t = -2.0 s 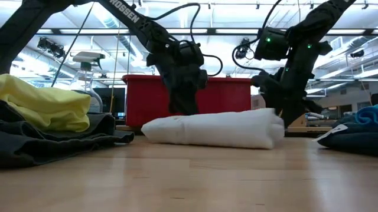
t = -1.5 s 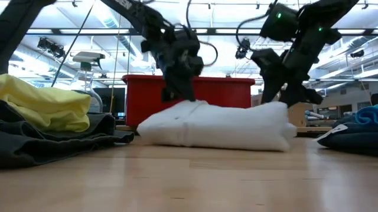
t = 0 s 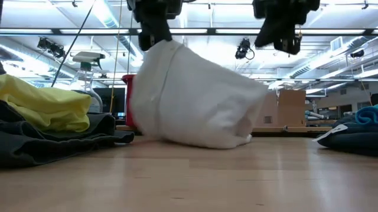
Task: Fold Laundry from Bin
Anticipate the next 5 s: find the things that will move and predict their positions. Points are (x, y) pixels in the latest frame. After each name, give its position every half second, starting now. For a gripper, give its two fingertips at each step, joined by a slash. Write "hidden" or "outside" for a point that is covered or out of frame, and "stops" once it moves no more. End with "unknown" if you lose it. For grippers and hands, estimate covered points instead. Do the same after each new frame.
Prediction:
white button-up shirt: (194, 100) (179, 109) (176, 110) (176, 109) (177, 112) (180, 121) (202, 112) (219, 92) (234, 97) (231, 134) (227, 143)
robot's left gripper: (170, 39)/(170, 39) (142, 81)/(142, 80) (135, 76)/(135, 74) (151, 63)/(152, 45) (156, 90)/(146, 77) (148, 121)/(137, 111) (165, 103)/(165, 103) (195, 37)/(195, 37) (160, 36)/(160, 36) (141, 53)/(141, 35) outside
robot's right gripper: (258, 45)/(258, 46) (265, 85)/(265, 95) (261, 68)/(259, 81) (260, 61)/(256, 72) (251, 81)/(242, 90) (239, 127)/(241, 131) (247, 108)/(247, 109) (256, 52)/(256, 53) (319, 59)/(318, 61) outside outside

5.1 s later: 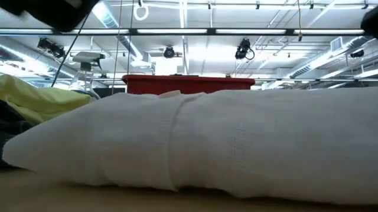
white button-up shirt: (227, 143) (226, 151) (224, 125) (235, 93) (252, 115) (254, 121) (242, 120) (233, 117) (231, 123) (238, 126) (249, 126)
robot's left gripper: outside (115, 98)/(42, 96) (75, 196)/outside outside (158, 105)/(158, 104) (168, 112)/(171, 108) (157, 67)/(155, 48) (136, 39)/(78, 25) outside (163, 111)/(107, 132) (131, 82)/(128, 80)
robot's right gripper: outside outside outside outside (362, 88)/(358, 94) (283, 43)/(282, 55) (276, 81)/(276, 86) outside outside outside/(375, 172) outside

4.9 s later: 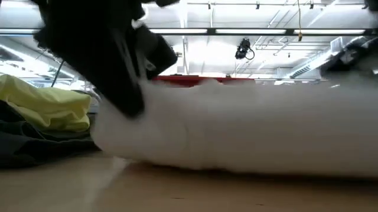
white button-up shirt: (248, 127) (254, 122) (256, 118) (246, 120) (238, 127) (233, 126) (245, 118) (258, 119) (270, 122) (275, 124) (270, 123)
dark navy folded garment: hidden hidden hidden (357, 139) (357, 139) (357, 139) (357, 139) (362, 139) (368, 139) (372, 140) (373, 140)
robot's left gripper: (136, 118)/(133, 118) (186, 12)/(186, 11) (174, 122)/(174, 121) (175, 121)/(176, 119) (170, 85)/(174, 76) (188, 66)/(193, 51) (186, 106)/(199, 95) (190, 152)/(204, 146) (193, 149)/(204, 142) (202, 141)/(206, 136) (200, 125)/(201, 119)
robot's right gripper: outside (347, 31)/(345, 33) (289, 104)/(293, 111) (254, 41)/(254, 54) (253, 131)/(254, 135) (243, 131)/(244, 131) (249, 79)/(250, 80) (285, 97)/(285, 98) (299, 105)/(299, 105) (283, 136)/(284, 136) (273, 108)/(274, 109)

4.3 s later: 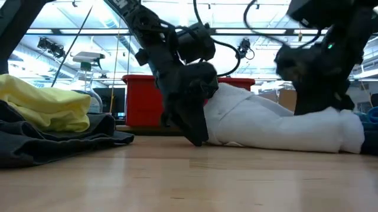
white button-up shirt: (278, 124) (272, 123) (266, 123) (260, 123) (251, 123) (256, 123) (272, 123) (261, 123) (249, 124) (238, 124) (226, 123)
robot's left gripper: (199, 146)/(205, 140) (201, 132)/(203, 126) (199, 102)/(201, 95) (203, 87)/(209, 79) (211, 92)/(218, 84) (217, 121)/(218, 120) (208, 124)/(208, 124) (208, 117)/(208, 117) (233, 94)/(233, 94) (236, 120)/(236, 120) (234, 82)/(234, 82)
robot's right gripper: (297, 129)/(297, 130) (265, 107)/(266, 108) (273, 111)/(273, 112) (269, 112)/(269, 112) (262, 110)/(262, 110) (269, 118)/(269, 119) (285, 116)/(285, 117) (253, 105)/(253, 106) (263, 136)/(264, 136) (239, 119)/(239, 119) (221, 131)/(221, 131)

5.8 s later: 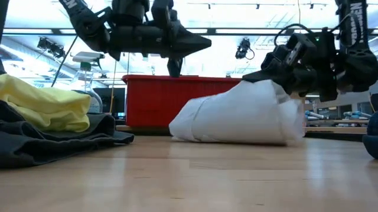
white button-up shirt: (241, 116) (249, 112) (253, 113) (253, 112) (276, 111) (288, 113) (281, 117) (272, 120) (257, 118) (247, 120) (249, 125)
robot's left gripper: (211, 42)/(211, 42) (213, 34)/(213, 32) (209, 38)/(210, 35) (209, 48)/(209, 45) (184, 60)/(184, 57) (168, 82)/(169, 79) (186, 68)/(186, 67) (189, 55)/(189, 55) (211, 28)/(211, 27) (227, 95)/(232, 89) (193, 128)/(198, 124)
robot's right gripper: (243, 80)/(243, 80) (253, 70)/(253, 70) (273, 78)/(273, 78) (264, 75)/(264, 75) (287, 69)/(287, 69) (330, 89)/(329, 89) (311, 123)/(311, 123) (284, 110)/(284, 111) (278, 91)/(278, 91) (274, 93)/(274, 94) (274, 122)/(275, 122)

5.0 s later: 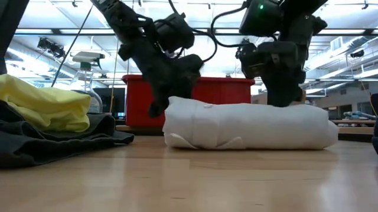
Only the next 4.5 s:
white button-up shirt: (249, 125) (258, 123) (268, 121) stops
dark navy folded garment: (377, 138) (377, 138) (377, 138) (377, 138) (377, 139) (375, 141) (374, 143) (366, 136) (357, 126) (361, 128)
robot's left gripper: (193, 128)/(198, 124) (182, 86)/(183, 81) (173, 77)/(172, 67) (165, 81)/(164, 67) (160, 85)/(159, 71) (175, 83)/(179, 70) (176, 88)/(182, 76) (183, 81)/(190, 69) (181, 84)/(187, 72) (181, 83)/(188, 72)
robot's right gripper: (274, 122)/(275, 122) (314, 81)/(315, 83) outside outside outside outside outside outside outside outside

